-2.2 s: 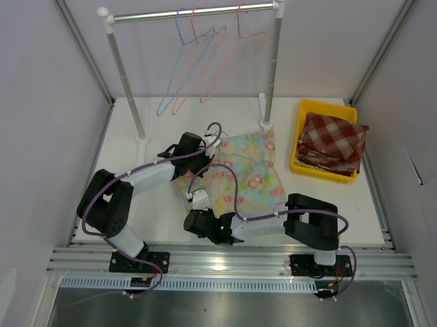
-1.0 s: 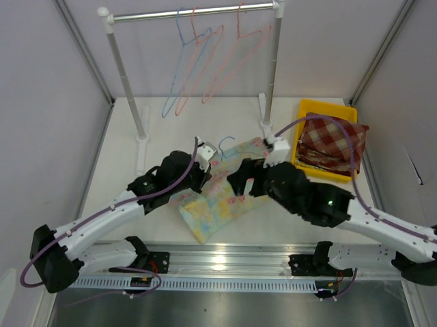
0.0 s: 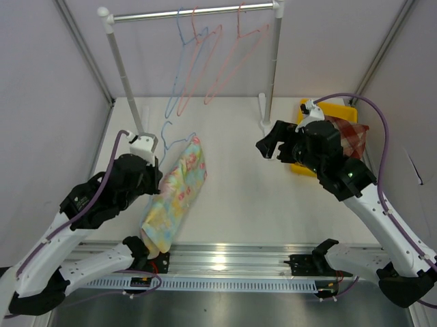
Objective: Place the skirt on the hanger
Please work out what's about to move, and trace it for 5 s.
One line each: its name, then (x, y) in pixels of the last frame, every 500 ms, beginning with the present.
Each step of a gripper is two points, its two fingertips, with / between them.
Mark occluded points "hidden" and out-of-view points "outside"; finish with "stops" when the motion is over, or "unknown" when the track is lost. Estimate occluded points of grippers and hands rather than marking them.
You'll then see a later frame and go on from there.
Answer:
floral pastel skirt: (174, 194) (165, 171) (158, 125) (154, 105) (152, 92) (153, 97) (155, 98) (153, 96) stops
blue wire hanger: (166, 165) (149, 139) (142, 85) (138, 66) (135, 57) (137, 62) stops
robot's left gripper: (161, 173)/(161, 173) (145, 156)/(145, 156) (141, 102)/(141, 102) (139, 63)/(139, 63) (134, 62)/(134, 62) (122, 61)/(138, 59) (106, 69)/(130, 68) (126, 95)/(148, 98) (169, 143)/(184, 148) (186, 161)/(199, 166) (196, 167)/(208, 172)
robot's right gripper: (258, 143)/(279, 146) (265, 141)/(285, 145) (270, 140)/(290, 144) (271, 140)/(290, 144) (272, 144)/(292, 147) (275, 143)/(295, 147) (292, 136)/(312, 144) (297, 128)/(315, 135) (303, 131)/(312, 135) (312, 128)/(313, 128) (297, 139)/(312, 143)

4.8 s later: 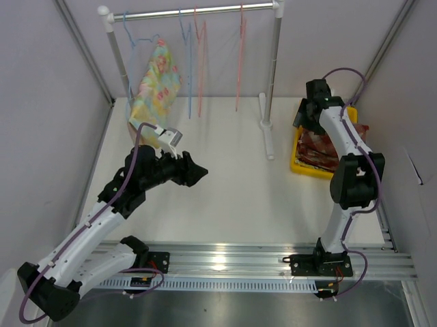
red plaid skirt: (332, 142) (332, 142) (332, 137) (314, 137) (292, 140) (285, 145) (287, 152) (289, 151) (284, 144) (258, 149) (237, 131)
robot's left gripper: (195, 165)/(207, 171) (197, 170)/(208, 176) (199, 173)/(209, 178) (207, 175)/(217, 182) (233, 167)/(244, 176) (226, 154)/(240, 163) (234, 158)/(246, 170) (241, 154)/(251, 165) (247, 159)/(247, 159) (209, 138)/(209, 138) (193, 95)/(193, 95)
robot's right gripper: (300, 128)/(316, 133) (305, 143)/(306, 143) (324, 100)/(326, 101) (328, 80)/(330, 81) (299, 89)/(301, 89) (303, 97)/(305, 97) (303, 102)/(305, 102) (304, 100)/(305, 101) (310, 98)/(311, 98) (302, 96)/(303, 97) (285, 85)/(286, 86)

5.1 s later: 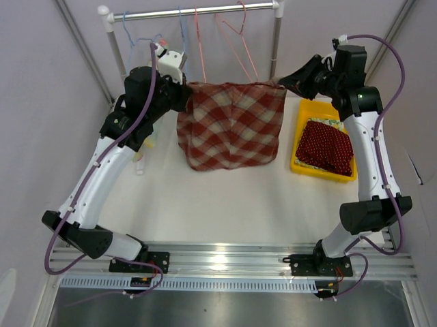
red plaid skirt: (231, 125) (225, 154) (225, 180) (225, 181) (224, 181) (217, 173) stops
robot's left gripper: (190, 90)/(190, 90) (193, 172)/(193, 172) (186, 202)/(199, 204) (177, 212)/(192, 206) (194, 217)/(195, 217) (177, 193)/(177, 193) (166, 190)/(178, 183) (163, 123)/(179, 121) (170, 58)/(191, 52) (165, 39)/(184, 33) (171, 43)/(188, 38)
robot's right gripper: (282, 81)/(283, 83) (267, 160)/(273, 167) (268, 195)/(282, 206) (271, 199)/(287, 207) (270, 206)/(275, 209) (275, 193)/(282, 196) (270, 202)/(283, 206) (267, 193)/(279, 198) (264, 187)/(277, 191) stops

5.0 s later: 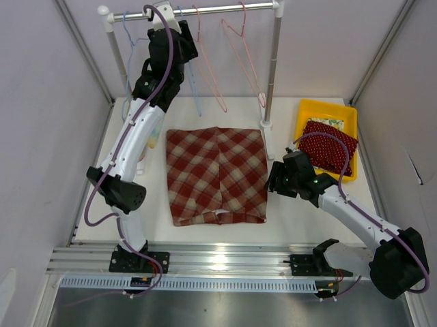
blue wire hanger: (188, 61) (188, 61) (182, 59) (175, 57) (172, 58) (171, 79) (171, 114) (175, 150) (199, 184) (223, 211) (231, 216)
robot's left gripper: (171, 43)/(188, 38) (173, 43)/(185, 40) (176, 40)/(176, 40) (174, 35)/(174, 35) (166, 33)/(166, 33) (169, 60)/(169, 60) (166, 96)/(166, 96) (168, 133)/(168, 133) (197, 171)/(197, 171) (225, 195)/(225, 195) (233, 203)/(233, 203)
robot's right gripper: (265, 187)/(278, 190) (266, 187)/(279, 190) (267, 186)/(280, 189) (267, 186)/(280, 189) (266, 187)/(279, 189) (266, 187)/(278, 189) (265, 187)/(278, 189) (267, 187)/(279, 189) (269, 184)/(282, 185) (261, 196)/(274, 195) (262, 208)/(274, 206)

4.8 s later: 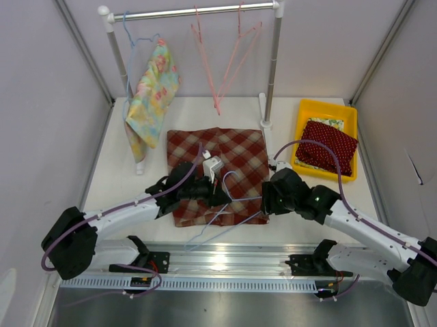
red plaid skirt: (218, 177) (219, 178) (219, 178) (219, 178) (219, 178) (220, 177) (225, 177) (231, 178) stops
blue wire hanger: (229, 215) (233, 218) (234, 222) (232, 218) (231, 215) (233, 209) (234, 200) (233, 192) (233, 186) (232, 179) (232, 177)
robot's left gripper: (231, 200)/(231, 200) (234, 204)/(234, 204) (235, 209)/(235, 209) (232, 202)/(232, 202) (233, 201)/(233, 201) (234, 198)/(234, 198) (233, 187)/(233, 187) (227, 182)/(227, 182) (229, 173)/(229, 173) (231, 170)/(231, 170) (231, 168)/(231, 168)
robot's right gripper: (262, 207)/(274, 205) (261, 208)/(274, 207) (261, 208)/(274, 207) (259, 216)/(271, 215) (256, 218)/(272, 217) (262, 207)/(262, 207) (278, 193)/(279, 193) (290, 192)/(290, 192) (257, 202)/(272, 201) (206, 225)/(220, 217) (202, 230)/(206, 228)

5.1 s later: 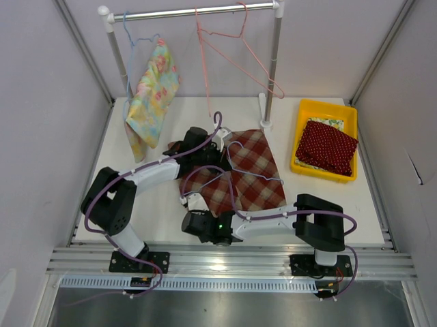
red plaid skirt: (229, 179) (229, 186) (230, 186) (229, 188) (222, 188) (198, 187) (179, 182) (177, 156) (177, 132) (176, 112) (178, 102)
blue wire hanger: (231, 176) (229, 174) (228, 174) (224, 171) (219, 161) (185, 161) (168, 153) (167, 126) (163, 102) (163, 82) (165, 72)
robot's left gripper: (231, 168)/(231, 168) (229, 166)/(229, 166) (228, 166)/(228, 166) (224, 162)/(224, 162) (220, 154)/(220, 154) (187, 146)/(187, 146) (167, 139)/(167, 139) (167, 106)/(167, 106) (162, 81)/(162, 81) (158, 60)/(158, 60) (162, 49)/(162, 49)
robot's right gripper: (201, 230)/(203, 230) (202, 241)/(203, 240) (204, 245)/(207, 242) (207, 220)/(222, 210) (258, 175)/(275, 173) (255, 151)/(273, 151) (250, 143)/(267, 143) (257, 138)/(274, 138) (270, 137)/(288, 137) (277, 138)/(294, 138) (278, 136)/(295, 136)

